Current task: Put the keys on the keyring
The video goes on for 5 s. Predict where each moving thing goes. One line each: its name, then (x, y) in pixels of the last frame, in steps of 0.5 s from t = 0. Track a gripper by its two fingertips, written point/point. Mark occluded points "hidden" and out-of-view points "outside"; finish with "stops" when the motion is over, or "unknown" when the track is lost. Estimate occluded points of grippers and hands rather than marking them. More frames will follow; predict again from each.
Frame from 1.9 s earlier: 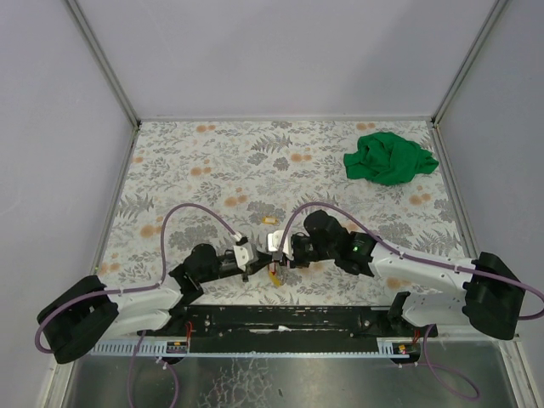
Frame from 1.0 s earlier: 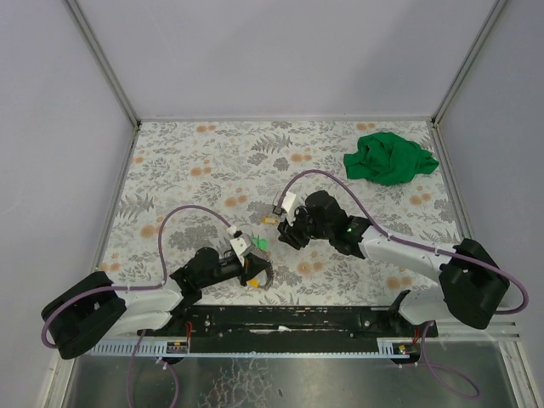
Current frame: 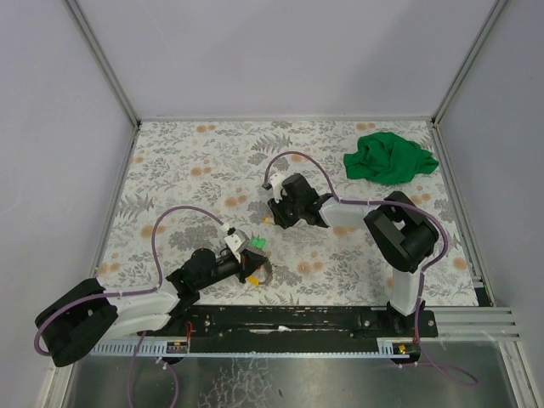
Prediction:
large metal keyring with yellow sleeve: (261, 272) (261, 271) (264, 270) (270, 271) (270, 278) stops
key with yellow tag: (271, 220) (287, 221) (296, 230) (295, 245) (296, 263) (293, 265) (290, 267) (288, 269) (287, 269) (287, 270) (291, 262)
key with green tag: (258, 243) (258, 243) (260, 243) (265, 245) (270, 250) stops
robot's left gripper: (266, 258)/(267, 259) (266, 259)/(267, 259) (268, 254)/(268, 255) (275, 255)/(275, 256) (280, 266)/(280, 267) stops
robot's right gripper: (276, 222)/(280, 218) (286, 220)/(286, 220) (299, 228)/(299, 228) (293, 234)/(293, 234) (294, 259)/(294, 259) (293, 260)/(293, 260) (291, 263)/(291, 263) (289, 265)/(289, 265) (288, 264)/(288, 264) (287, 265)/(287, 265) (290, 259)/(290, 259)

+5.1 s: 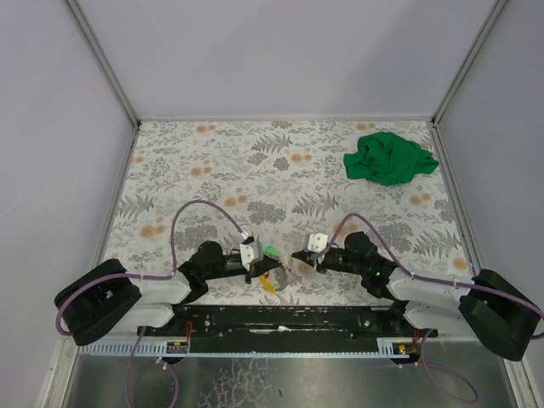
large metal keyring with yellow sleeve: (274, 277) (275, 271) (275, 266) (275, 265) (275, 264) (275, 263) (275, 263) (275, 263) (275, 264) (274, 266) (270, 275)
key with yellow tag: (292, 260) (308, 260) (308, 257) (294, 243) (293, 241) (293, 241) (293, 241) (293, 241) (293, 241) (295, 241) (296, 247)
key with green tag: (270, 251) (265, 247) (263, 244) (261, 243) (261, 243) (261, 243) (261, 243) (261, 243) (261, 243) (261, 244) (264, 247)
robot's left gripper: (281, 263)/(281, 264) (276, 254)/(276, 255) (273, 249)/(273, 250) (271, 248)/(272, 249) (271, 248)/(272, 249) (271, 248)/(272, 248) (271, 248)/(272, 248) (271, 248)/(272, 248) (271, 248)/(272, 249) (272, 249)/(272, 250) (276, 261)/(276, 261)
robot's right gripper: (292, 255)/(292, 255) (309, 251)/(309, 251) (312, 246)/(312, 246) (297, 232)/(297, 232) (295, 234)/(299, 231) (296, 228)/(302, 226) (294, 232)/(299, 231) (293, 235)/(296, 234) (293, 235)/(295, 235) (300, 235)/(300, 235) (299, 249)/(299, 249)

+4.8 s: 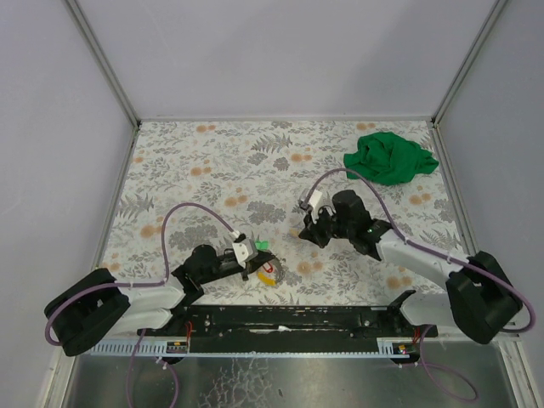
large metal keyring with yellow sleeve: (270, 272) (270, 278) (269, 282) stops
key with yellow tag: (297, 235) (294, 261) (288, 268) (284, 272) stops
robot's left gripper: (274, 255)/(274, 256) (278, 265)/(278, 266) (278, 270)/(278, 271) stops
robot's right gripper: (300, 235)/(300, 235) (292, 259)/(292, 259) (288, 266)/(288, 266) (286, 269)/(286, 269) stops

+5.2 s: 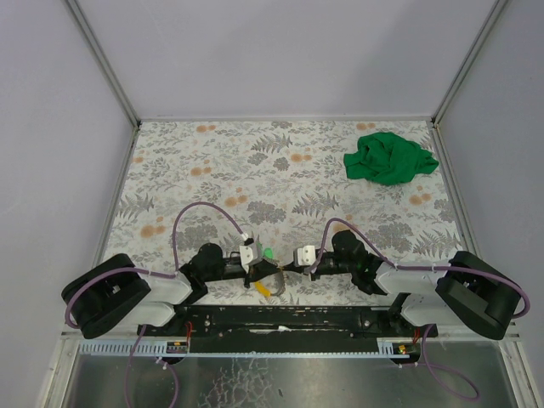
large metal keyring with yellow sleeve: (269, 283) (271, 278) (275, 272) (281, 267) (281, 268) (278, 270) (278, 271) (280, 269) (284, 267) (279, 268) (277, 269)
key with yellow tag: (281, 269) (281, 265) (281, 259) (283, 255) (286, 256) (287, 259) (287, 259) (287, 257) (286, 255) (286, 256) (290, 258)
key with green tag: (268, 253) (267, 251) (267, 246) (272, 242) stops
key with red tag: hidden (269, 272) (274, 266) (282, 260) (286, 260) (279, 265) (277, 266) (279, 266) (285, 263) (283, 263) (275, 264)
robot's left gripper: (279, 268)/(280, 269) (279, 261)/(279, 262) (276, 252)/(276, 253) (276, 246)/(277, 247) (275, 243)/(278, 247) (277, 248)/(281, 256) (282, 251)/(285, 256) (283, 252)/(283, 252) (279, 244)/(279, 244) (275, 239)/(277, 242) (259, 233)/(272, 244)
robot's right gripper: (282, 269)/(282, 269) (282, 264)/(282, 264) (281, 258)/(281, 258) (282, 252)/(282, 252) (286, 253)/(286, 253) (287, 254)/(287, 254) (287, 255)/(287, 255) (288, 254)/(288, 254) (285, 252)/(285, 252) (287, 253)/(287, 253) (289, 256)/(289, 256)

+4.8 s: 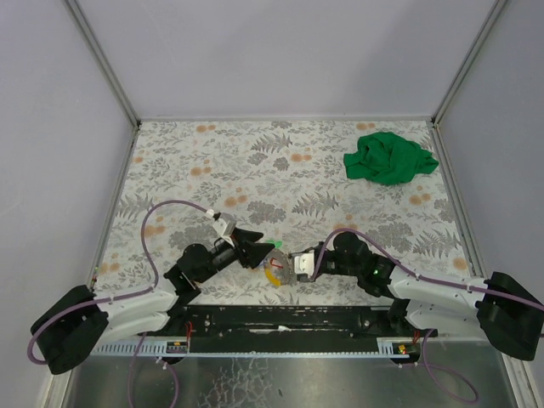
key with red tag: (275, 263) (275, 266) (276, 267) (277, 266) (279, 265) (270, 267) (275, 269) (276, 269) (276, 269) (285, 268) (287, 268)
robot's left gripper: (264, 234)/(274, 243) (263, 235)/(280, 256) (274, 240)/(284, 254) (282, 249)/(285, 254) (283, 249)/(283, 249) (280, 236)/(281, 237) (277, 244)/(284, 254) (284, 249)/(287, 255) (287, 255)/(287, 256) (281, 248)/(282, 248) (280, 246)/(280, 247)

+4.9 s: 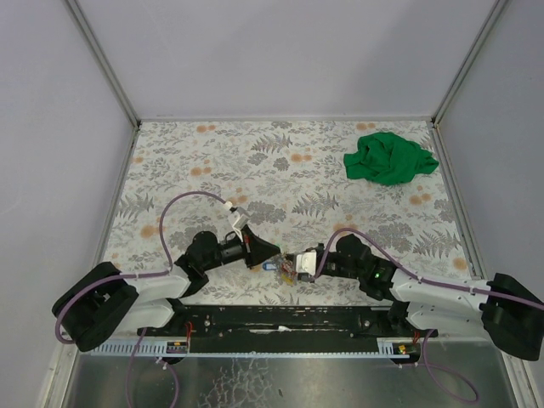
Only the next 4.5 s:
large metal keyring with yellow sleeve: (287, 268) (286, 267) (288, 267) (290, 268) (285, 267) (281, 260) (286, 248) (291, 238) (295, 239) (298, 241)
key with yellow tag: (286, 257) hidden hidden hidden hidden (286, 254) hidden hidden hidden (317, 223)
key with green tag: (278, 248) (277, 245) hidden hidden (281, 247) (281, 246) (280, 233) (275, 218) (280, 218) (284, 218)
key with blue tag: (269, 266) (274, 264) hidden hidden (273, 261) (271, 261) (270, 253) (267, 243) stops
key with red tag: (287, 269) (285, 267) (284, 264) (286, 263) (288, 265) (289, 267) (284, 257) (276, 242) stops
robot's left gripper: (279, 246)/(280, 246) (278, 242)/(281, 245) (281, 241)/(286, 250) (286, 250)/(286, 251) (282, 246)/(282, 246) (276, 241)/(278, 243) (245, 217)/(266, 228) (228, 217)/(252, 224) (219, 220)/(242, 222) (207, 222)/(231, 222)
robot's right gripper: (286, 256)/(286, 256) (287, 251)/(287, 251) (289, 249)/(289, 249) (290, 251)/(290, 251) (289, 254)/(289, 254) (286, 250)/(286, 250) (293, 221)/(293, 221) (314, 229)/(316, 227) (324, 227)/(351, 217) (349, 224)/(377, 221)

